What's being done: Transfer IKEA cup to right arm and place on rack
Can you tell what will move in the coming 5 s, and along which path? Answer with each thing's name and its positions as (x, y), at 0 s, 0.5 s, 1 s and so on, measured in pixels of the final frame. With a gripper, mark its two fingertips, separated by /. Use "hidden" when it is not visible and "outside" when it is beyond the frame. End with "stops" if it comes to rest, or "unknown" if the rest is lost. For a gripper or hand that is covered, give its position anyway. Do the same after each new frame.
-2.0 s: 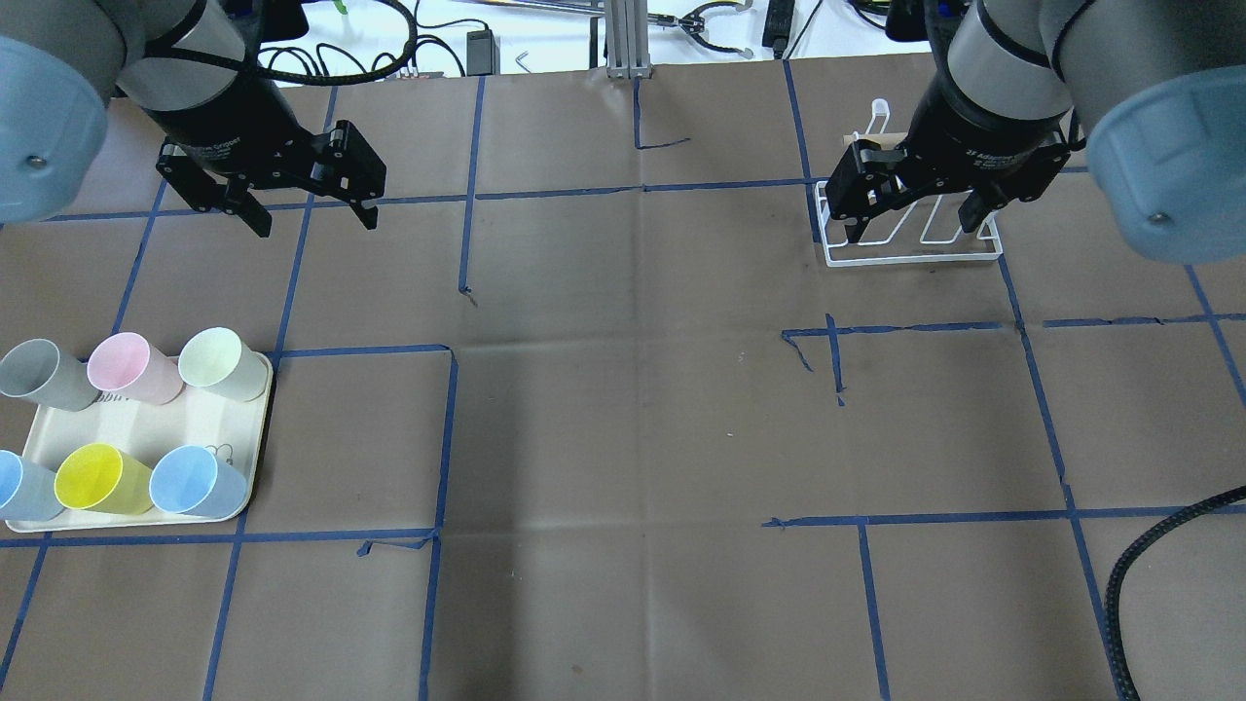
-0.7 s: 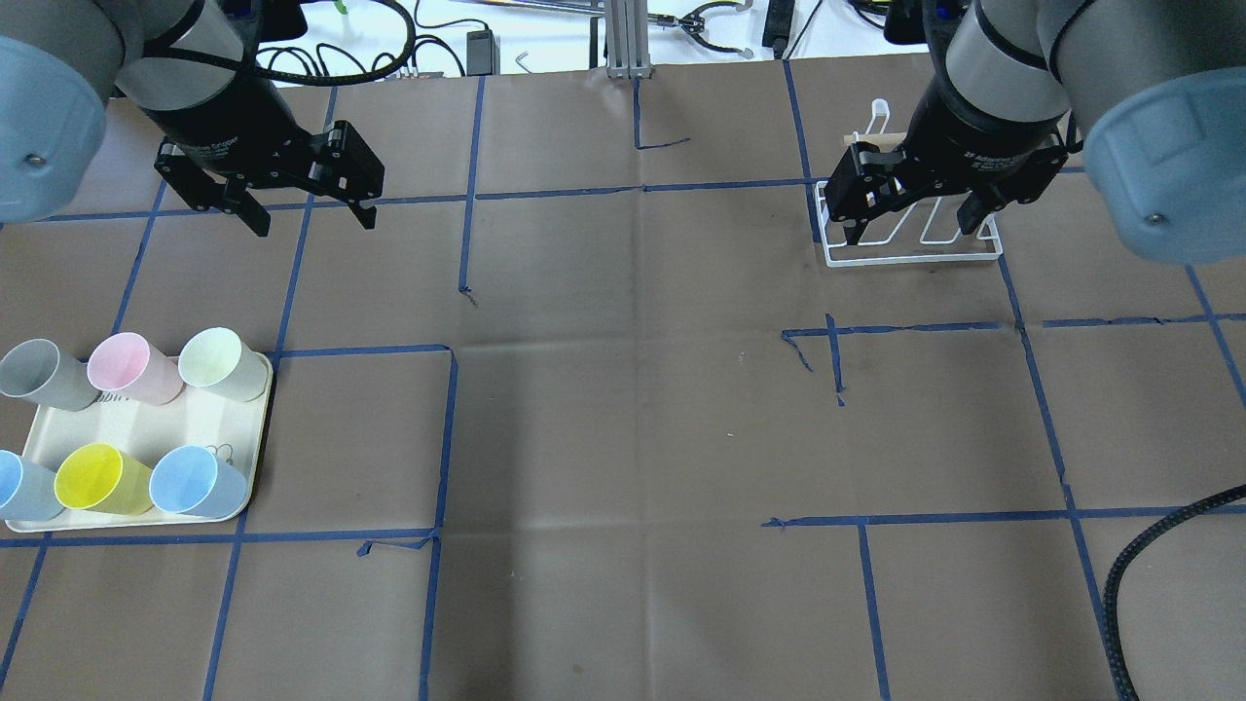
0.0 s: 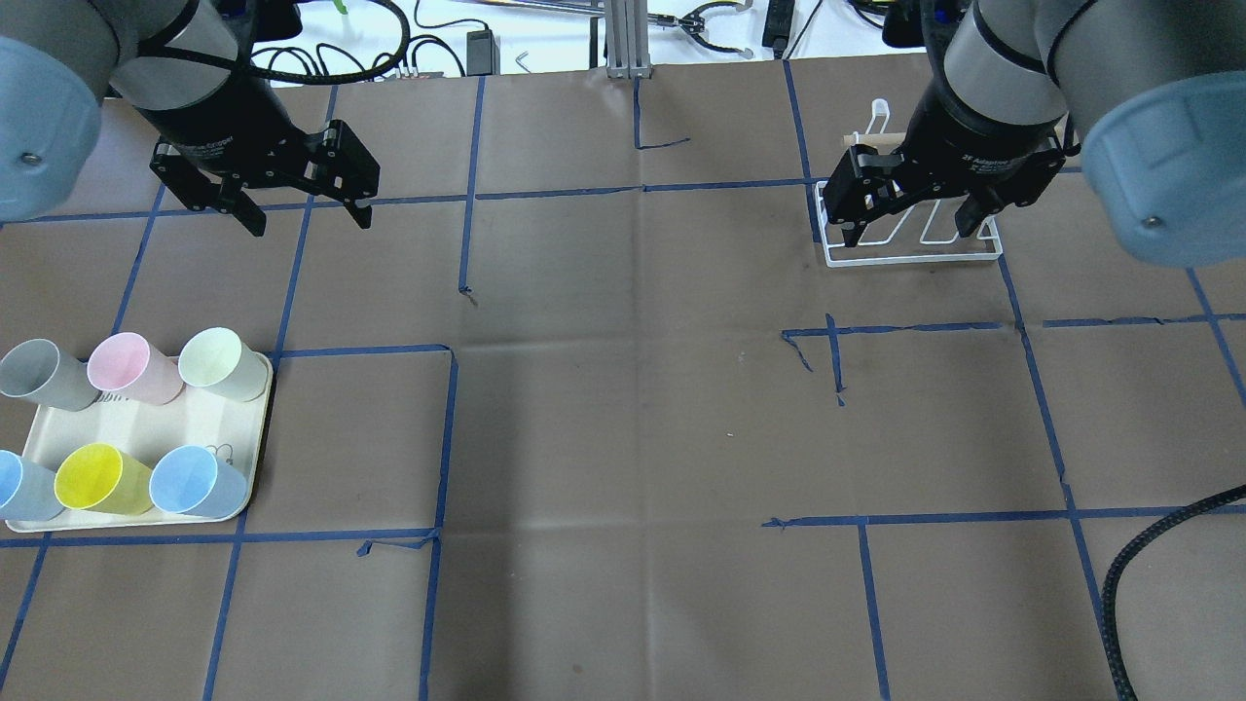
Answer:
whitish plastic cup: (224, 364) (224, 364) (224, 364) (224, 364) (224, 364) (224, 364) (224, 364) (224, 364) (219, 367) (180, 334) (136, 289)
robot's left gripper: (265, 228)/(362, 221) (212, 228)/(305, 224) (111, 263)/(197, 263) (100, 302)/(180, 300) (137, 326)/(214, 322) (178, 357)/(250, 354) (201, 365)/(270, 363) (196, 361)/(264, 360) (230, 364)/(243, 363) (212, 337)/(214, 337) (150, 275)/(152, 275)
robot's right gripper: (850, 239)/(953, 231) (848, 242)/(951, 234) (830, 223)/(930, 218) (786, 184)/(876, 197) (735, 135)/(803, 190) (717, 114)/(748, 198) (703, 123)/(719, 211) (706, 98)/(713, 183) (710, 89)/(711, 174) (714, 85)/(715, 171) (743, 75)/(740, 161)

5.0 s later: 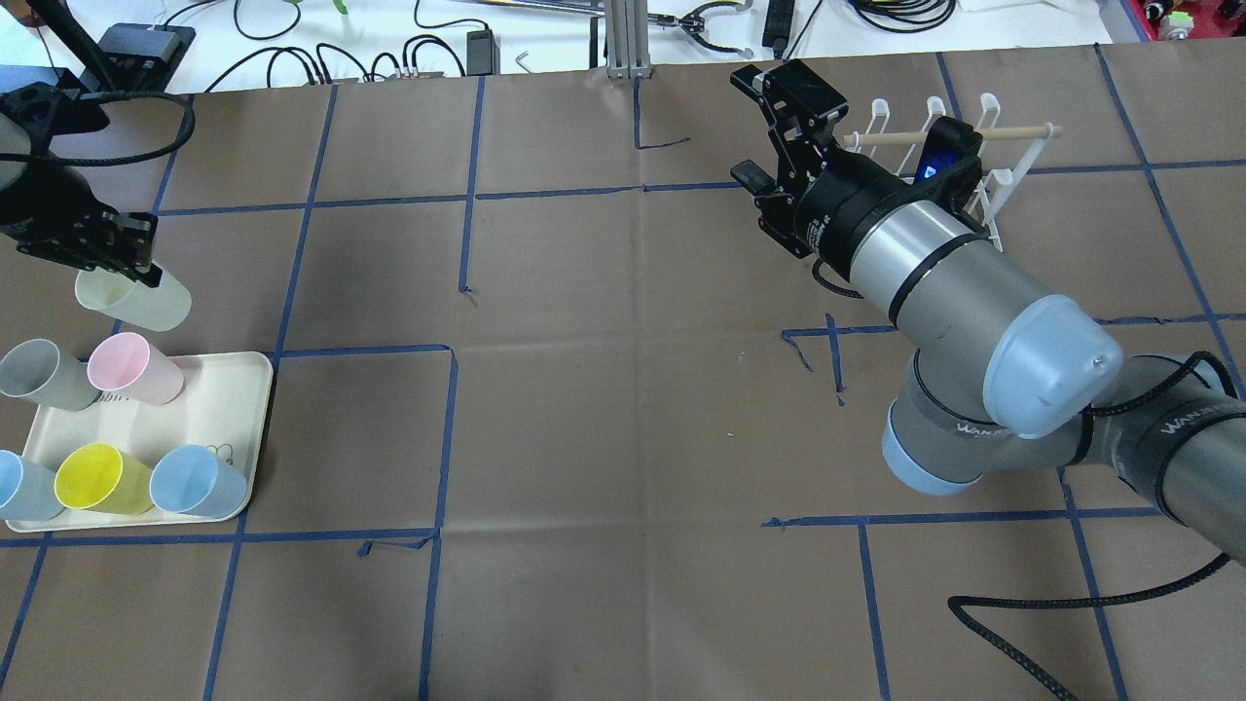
whitish plastic cup: (134, 294) (160, 227) (225, 137) (332, 65) (406, 61) (477, 102) (541, 135) (585, 150) (607, 158) (617, 165) (622, 167)
robot's left gripper: (153, 281)/(155, 281) (165, 213)/(168, 213) (236, 123)/(238, 123) (338, 62)/(339, 63) (400, 67)/(401, 68) (479, 125)/(480, 126) (538, 163)/(540, 164) (591, 180)/(592, 182) (606, 186)/(607, 188) (615, 194)/(616, 195) (620, 197)/(621, 198)
robot's right gripper: (741, 75)/(738, 162) (753, 78)/(750, 165) (749, 84)/(747, 169) (748, 83)/(747, 169) (748, 84)/(747, 170) (748, 85)/(747, 170) (748, 87)/(747, 172) (739, 106)/(740, 192) (714, 130)/(707, 219) (696, 138)/(692, 227) (673, 127)/(672, 218)

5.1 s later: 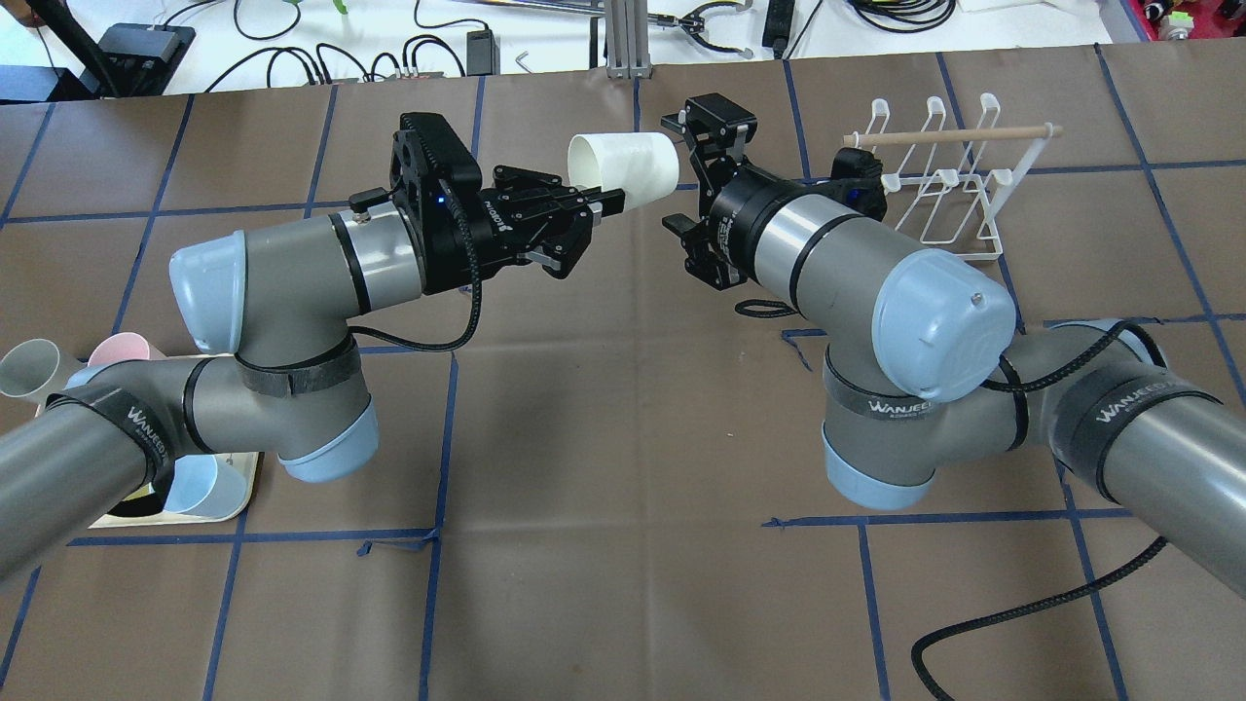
whitish plastic cup: (623, 167) (623, 167) (623, 167) (623, 169) (623, 170) (623, 171) (623, 171) (640, 162) (693, 142) (777, 123) (847, 101)
robot's left gripper: (620, 197)/(622, 198) (621, 196)/(622, 198) (621, 196)/(622, 198) (621, 196)/(622, 198) (621, 195)/(622, 196) (620, 191)/(621, 193) (608, 178)/(630, 200) (562, 155)/(613, 203) (464, 126)/(516, 161) (384, 117)/(445, 133) (328, 118)/(402, 122)
robot's right gripper: (672, 123)/(671, 214) (663, 118)/(663, 209) (649, 117)/(651, 206) (645, 121)/(648, 210) (642, 128)/(645, 206) (639, 136)/(642, 199) (639, 135)/(641, 198) (646, 126)/(650, 189) (720, 88)/(729, 148) (785, 72)/(818, 115) (839, 57)/(889, 75)

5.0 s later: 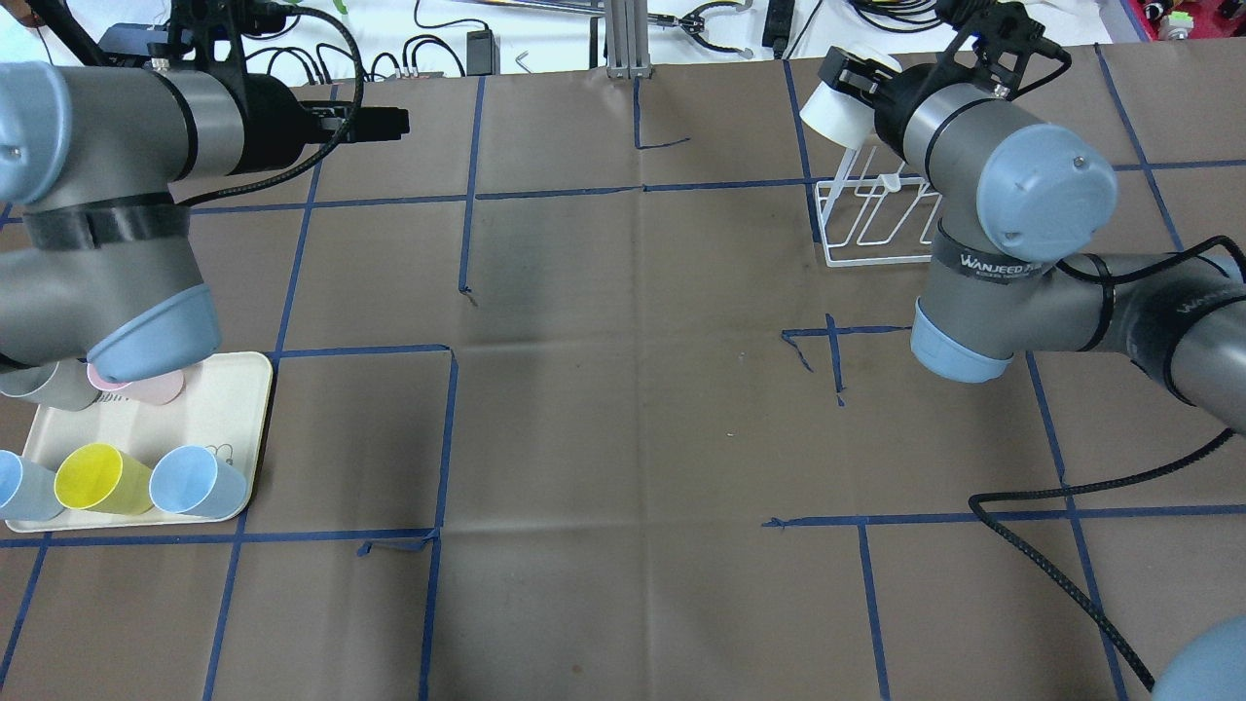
whitish plastic cup: (845, 105) (871, 54) (882, 42) (880, 67) (874, 102) (871, 131) (872, 128) (872, 128) (872, 128) hidden hidden
robot's left gripper: (330, 117)/(403, 121) (305, 167)/(391, 168) (262, 260)/(359, 258) (224, 322)/(319, 319) (124, 368)/(213, 363) (108, 419)/(193, 417) (130, 449)/(211, 450) (154, 471)/(232, 470) (176, 477)/(250, 477) (186, 480)/(250, 479) (211, 483)/(231, 482)
robot's right gripper: (837, 58)/(887, 78) (856, 10)/(912, 12) outside (867, 25)/(919, 24) (860, 62)/(911, 62) (852, 73)/(921, 73) (860, 42)/(935, 42) outside outside/(938, 39) (822, 24)/(854, 102) (811, 21)/(812, 114)

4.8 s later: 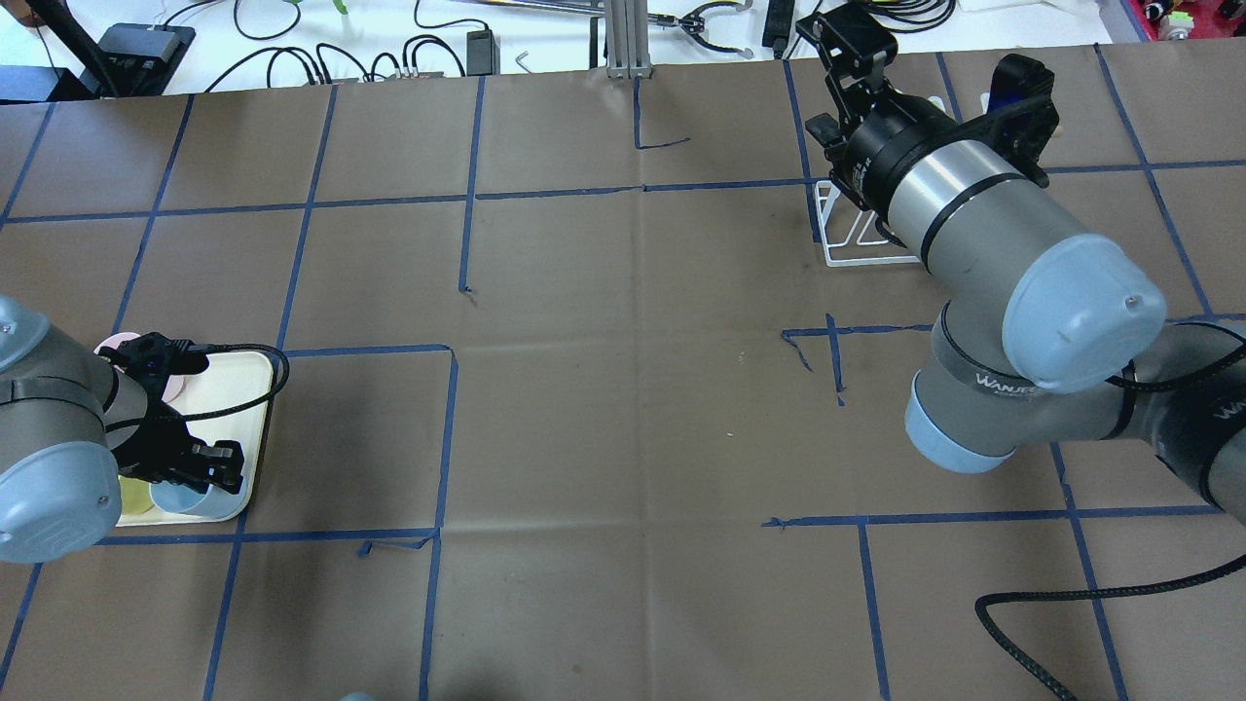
light blue plastic cup: (197, 483) (144, 440) (91, 396) (53, 339) (149, 207) (276, 100) (375, 85) (458, 123) (540, 160) (600, 185) (621, 189)
robot's left gripper: (197, 483)/(244, 482) (210, 471)/(212, 471) (141, 416)/(143, 416) (51, 326)/(53, 326) (157, 197)/(158, 197) (280, 96)/(282, 96) (391, 58)/(392, 58) (499, 117)/(500, 118) (545, 191)/(546, 192) (595, 218)/(596, 220) (617, 222)/(619, 223)
robot's right gripper: (808, 25)/(815, 116) outside/(816, 93) outside/(823, 58) outside/(820, 47) outside/(816, 51) outside/(822, 43) outside/(813, 61) outside/(802, 79) outside/(804, 94) (788, 36)/(791, 126) (753, 107)/(761, 190)

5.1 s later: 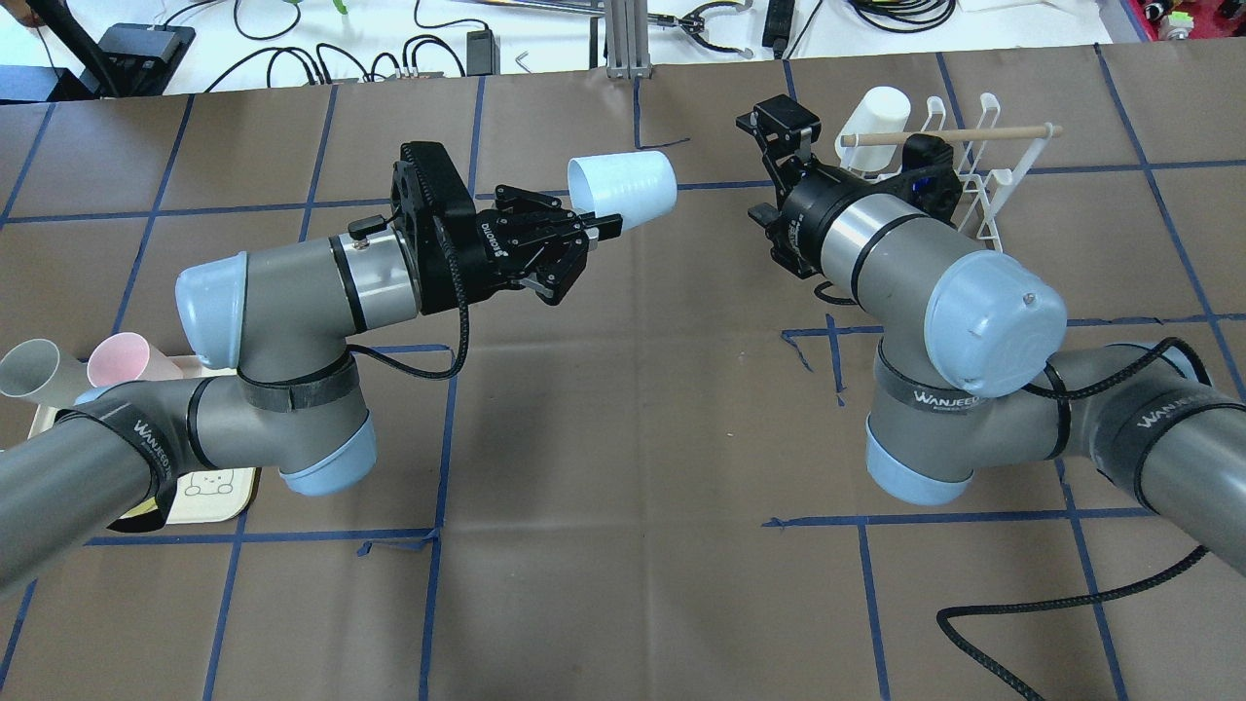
robot's left gripper: (618, 221)/(619, 223) (619, 220)/(621, 222) (619, 220)/(621, 221) (620, 220)/(621, 221) (619, 219)/(621, 221) (619, 219)/(621, 221) (619, 219)/(621, 221) (619, 219)/(621, 220) (617, 213)/(622, 219) (599, 196)/(629, 234) (528, 164)/(574, 215)
robot's right gripper: (747, 121)/(756, 203) (729, 148)/(733, 233) (683, 155)/(693, 241) (662, 161)/(675, 247) (647, 147)/(661, 233) (640, 131)/(655, 218) (639, 133)/(654, 218) (638, 139)/(651, 211) (637, 146)/(648, 205) (637, 146)/(649, 205) (648, 122)/(665, 180)

